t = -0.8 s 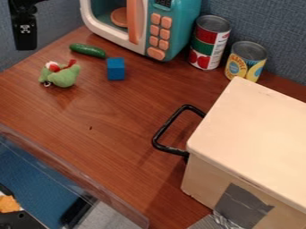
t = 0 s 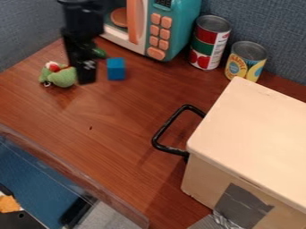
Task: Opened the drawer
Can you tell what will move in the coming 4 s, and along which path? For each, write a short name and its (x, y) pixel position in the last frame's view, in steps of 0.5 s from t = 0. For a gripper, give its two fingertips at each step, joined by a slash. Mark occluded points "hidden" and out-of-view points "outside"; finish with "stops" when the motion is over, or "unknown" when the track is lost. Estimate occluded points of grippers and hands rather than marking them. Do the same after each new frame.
wooden drawer with red front and black handle: (236, 156) (236, 156) (236, 156) (236, 156) (236, 156) (216, 145) (194, 134) (182, 129) (169, 126)
black robot gripper: (87, 83)/(74, 66) (126, 100)/(107, 84) (165, 117)/(139, 101) (180, 135)/(155, 121) (175, 145)/(159, 135) (149, 130)/(140, 125) (129, 115)/(121, 111) (117, 111)/(109, 106) (103, 110)/(94, 105)

